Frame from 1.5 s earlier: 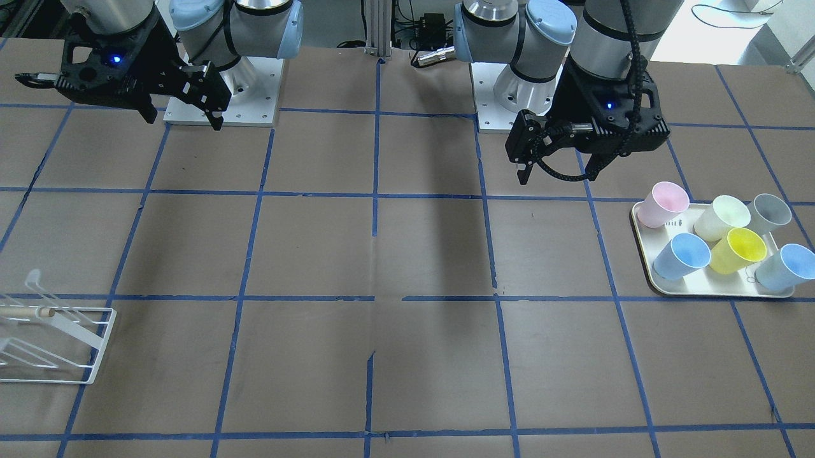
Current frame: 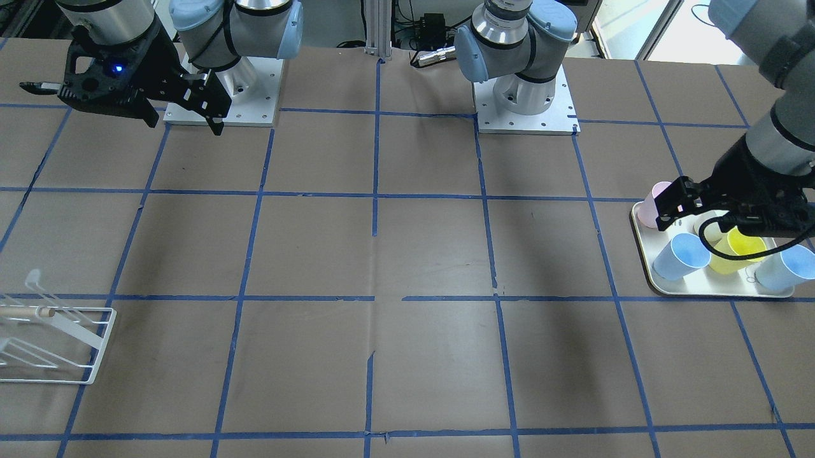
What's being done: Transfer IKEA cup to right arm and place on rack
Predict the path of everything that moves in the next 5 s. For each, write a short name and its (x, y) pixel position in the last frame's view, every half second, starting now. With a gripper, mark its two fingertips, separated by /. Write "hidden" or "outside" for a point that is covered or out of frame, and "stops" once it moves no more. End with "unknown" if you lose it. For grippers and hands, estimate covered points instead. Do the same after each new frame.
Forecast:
yellow cup: (737, 251) (737, 251) (737, 251) (737, 251) (737, 250) (735, 249) (734, 248) (735, 245) (768, 230) (719, 184) (669, 137)
robot's left gripper: (718, 227)/(661, 225) (784, 242)/(728, 225) outside/(768, 228) (797, 254)/(760, 235) (780, 254)/(753, 238) (772, 261)/(747, 245) (758, 259)/(745, 251) (756, 256)/(755, 255) (791, 240)/(790, 240) (744, 189)/(744, 189) (677, 139)/(677, 139)
robot's right gripper: (220, 131)/(162, 124) (220, 133)/(161, 126) (255, 135)/(201, 139) (321, 96)/(286, 129) (318, 84)/(311, 125) (338, 73)/(341, 115) (367, 57)/(367, 103) (360, 58)/(369, 107) stops

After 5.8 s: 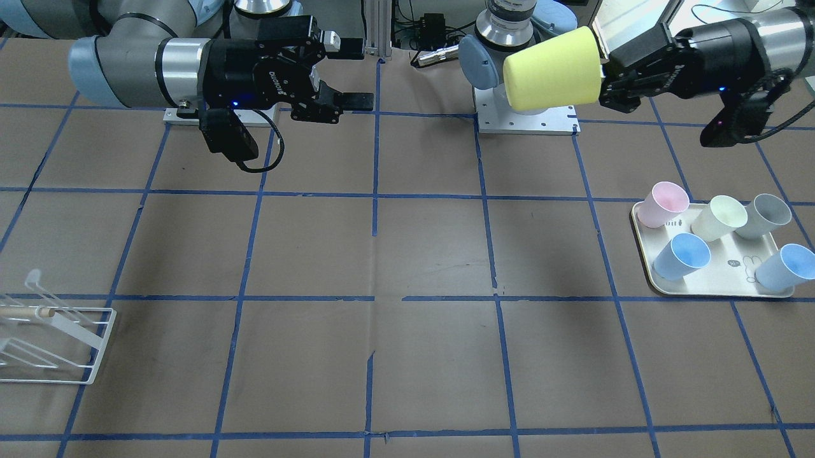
yellow cup: (553, 70) (481, 62) (432, 59) (426, 63) (422, 65) (421, 66) (420, 66) (421, 66) (422, 65) (419, 65) (386, 80)
robot's left gripper: (562, 89)/(562, 88) (485, 79)/(485, 78) (446, 78)/(446, 77) (441, 81)/(441, 79) (440, 85)/(440, 84) (439, 86)/(439, 85) (439, 86)/(439, 85) (439, 85)/(439, 84) (441, 94)/(442, 74) (453, 96)/(456, 61) (503, 101)/(482, 81)
robot's right gripper: (363, 53)/(373, 100) (369, 47)/(378, 95) (372, 26)/(384, 76) (373, 22)/(385, 73) (393, 31)/(401, 78) (398, 38)/(405, 83) (403, 43)/(408, 81) (405, 46)/(409, 78) (406, 46)/(410, 75) (402, 47)/(407, 75) (367, 61)/(377, 89)

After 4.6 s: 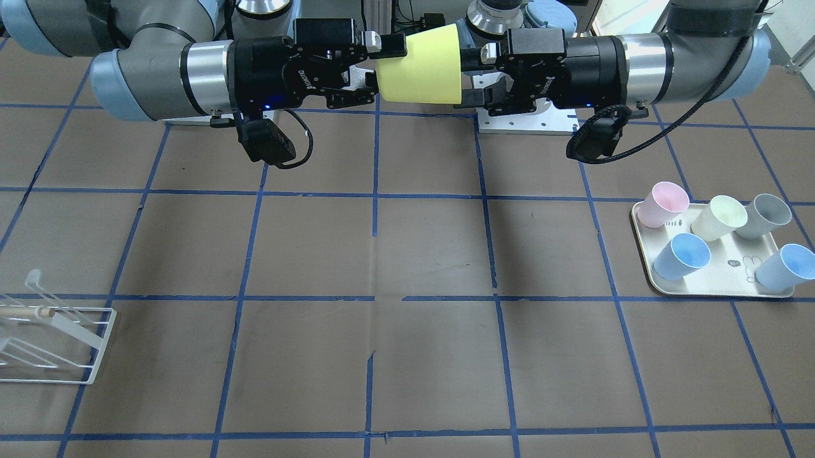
yellow cup: (419, 65) (382, 82) (340, 138) (297, 198) (246, 215) (189, 214) (104, 230) (26, 247) (24, 274) (28, 279) (32, 284)
robot's left gripper: (455, 94)/(458, 60) (512, 106)/(488, 89) (583, 158)/(534, 158) (566, 196)/(508, 196) (566, 189)/(506, 186) (569, 181)/(509, 181) (573, 179)/(513, 179) (574, 176)/(514, 177) stops
robot's right gripper: (400, 47)/(405, 75) (361, 64)/(372, 91) (335, 107)/(341, 131) (316, 177)/(302, 185) (259, 205)/(232, 204) (173, 196)/(131, 194) (86, 198)/(39, 198) (47, 225)/outside (42, 253)/outside (49, 260)/(2, 264) (54, 269)/(9, 273)

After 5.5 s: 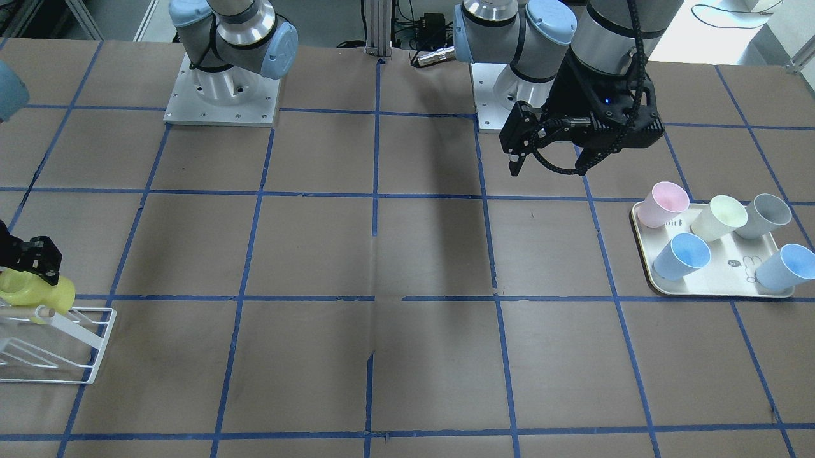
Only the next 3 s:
yellow cup: (36, 290) (43, 289) (51, 289) stops
robot's right gripper: (58, 277)/(14, 281) (65, 279)/(21, 283) (69, 276)/(8, 281) (63, 237)/outside (144, 158)/(83, 159) (225, 132)/(165, 134) (237, 123)/(176, 124)

